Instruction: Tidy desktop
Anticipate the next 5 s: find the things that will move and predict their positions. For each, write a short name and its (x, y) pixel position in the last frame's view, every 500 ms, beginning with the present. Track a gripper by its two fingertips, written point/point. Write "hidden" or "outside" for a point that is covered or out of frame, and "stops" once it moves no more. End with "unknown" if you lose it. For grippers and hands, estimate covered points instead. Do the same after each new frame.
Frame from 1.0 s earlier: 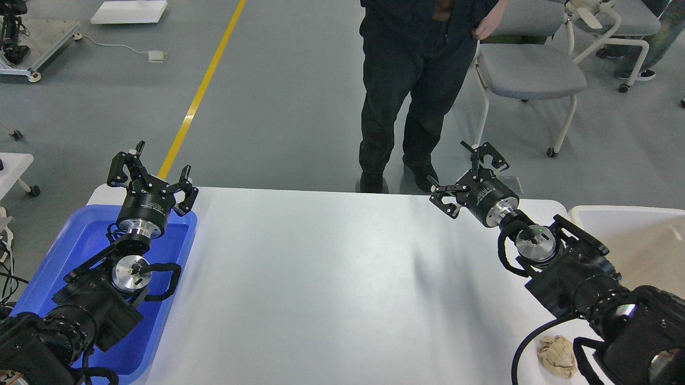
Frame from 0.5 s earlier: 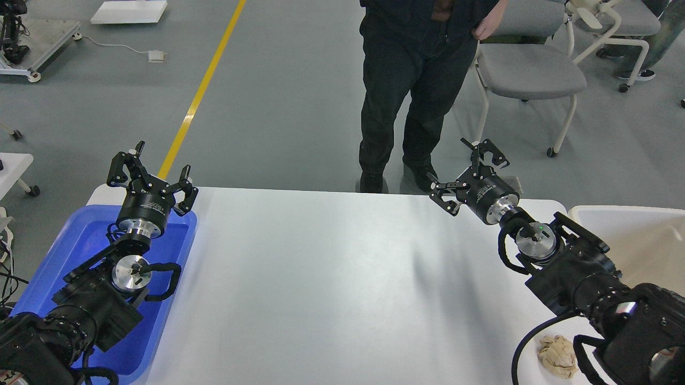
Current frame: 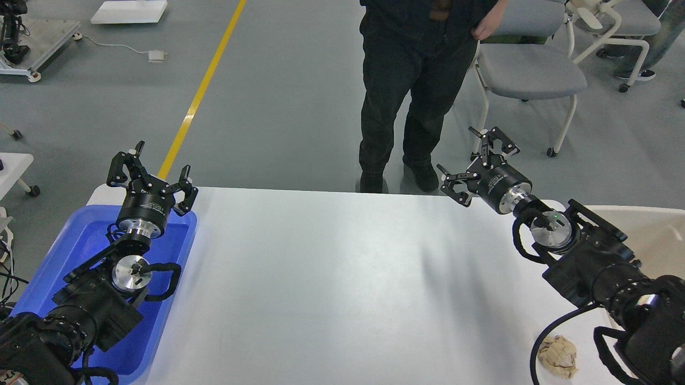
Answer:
crumpled brown paper ball: (557, 355) (557, 355) (557, 355) (557, 355) (557, 355) (557, 355) (557, 355) (556, 355) (555, 354) (557, 350) (568, 316)
robot's right gripper: (476, 128)/(445, 160) (511, 102)/(487, 144) (537, 151)/(542, 193) (553, 238)/(584, 264) (550, 292)/(589, 303) (537, 320)/(577, 327) (535, 324)/(574, 328) (525, 330)/(563, 334) (531, 332)/(542, 332) (542, 335)/(542, 335) (551, 292)/(551, 292)

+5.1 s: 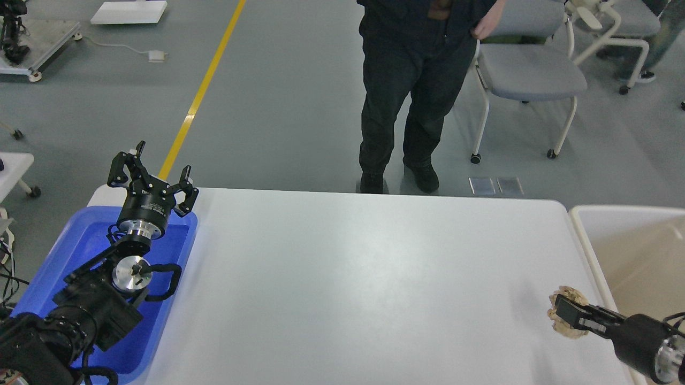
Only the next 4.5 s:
crumpled brown paper ball: (569, 311) (627, 248) (681, 196) hidden (659, 252) (648, 276) (652, 283) hidden hidden hidden
robot's right gripper: (556, 281)/(556, 281) (617, 197)/(617, 197) outside outside (679, 243)/(679, 243) (668, 279)/(668, 281) outside/(667, 305) outside/(667, 294) (655, 177)/(623, 212) (599, 98)/(553, 126)

